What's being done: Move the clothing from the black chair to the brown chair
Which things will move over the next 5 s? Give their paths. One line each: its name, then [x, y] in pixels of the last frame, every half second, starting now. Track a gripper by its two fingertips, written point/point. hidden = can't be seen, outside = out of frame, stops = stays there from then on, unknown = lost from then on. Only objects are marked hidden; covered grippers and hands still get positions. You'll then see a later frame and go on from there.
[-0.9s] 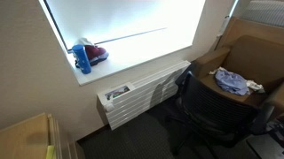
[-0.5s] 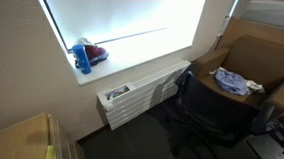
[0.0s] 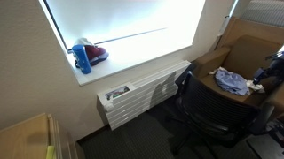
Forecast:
gripper: [272, 82]/[256, 83] [250, 85]/[235, 85] [247, 90]/[231, 89] [229, 95]/[216, 93] [226, 95]/[213, 93] [216, 103]/[205, 100] [209, 102]/[199, 98] [210, 102]/[200, 97] [210, 103]/[204, 99] [208, 100]/[206, 99] [211, 85]/[210, 85]

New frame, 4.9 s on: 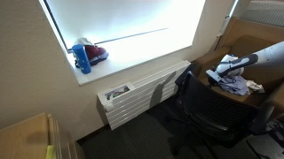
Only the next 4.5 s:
dark green garment: hidden hidden hidden [231, 83] [238, 81] [245, 82] [251, 88] [255, 93] stops
gripper: [210, 88]/[210, 87] [219, 70]/[219, 70] [240, 59]/[240, 58] [263, 52]/[263, 52] [266, 53]/[266, 53] outside [282, 70]/[282, 70] [265, 88]/[265, 88] [268, 93]/[268, 92] [258, 88]/[258, 88]

